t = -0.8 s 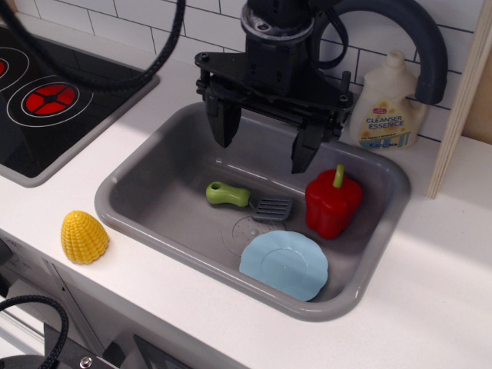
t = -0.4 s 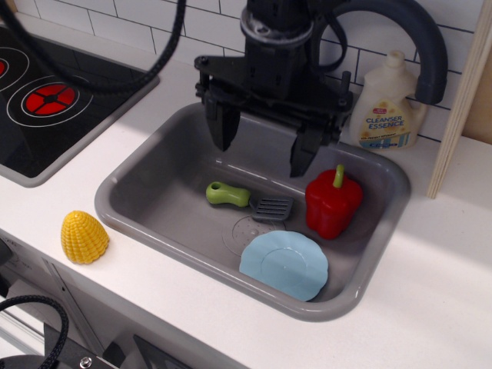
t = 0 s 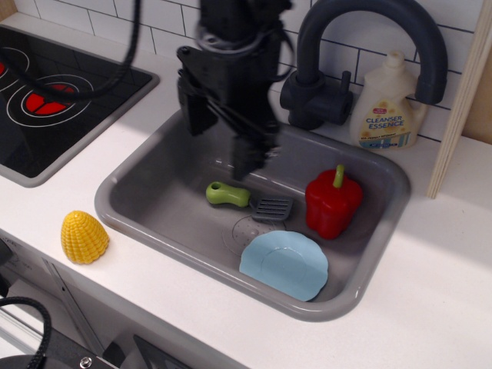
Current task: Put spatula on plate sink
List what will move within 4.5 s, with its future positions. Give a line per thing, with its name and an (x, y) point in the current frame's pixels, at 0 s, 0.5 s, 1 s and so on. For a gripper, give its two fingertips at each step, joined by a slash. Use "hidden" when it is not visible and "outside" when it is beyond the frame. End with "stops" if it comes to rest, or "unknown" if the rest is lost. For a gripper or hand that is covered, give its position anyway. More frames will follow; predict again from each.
green-handled gray spatula: (250, 201) (250, 201) (250, 201) (250, 201) (250, 201) (251, 199) (247, 194) (259, 209) (271, 224) (284, 240)
black robot gripper: (195, 135)/(239, 179) (203, 133)/(213, 178) (209, 141)/(196, 184) (214, 161)/(200, 199) (219, 181)/(208, 207) (219, 190)/(212, 205) (213, 184)/(206, 199) (224, 199)/(217, 214) (234, 213)/(227, 229) (245, 228)/(238, 244)

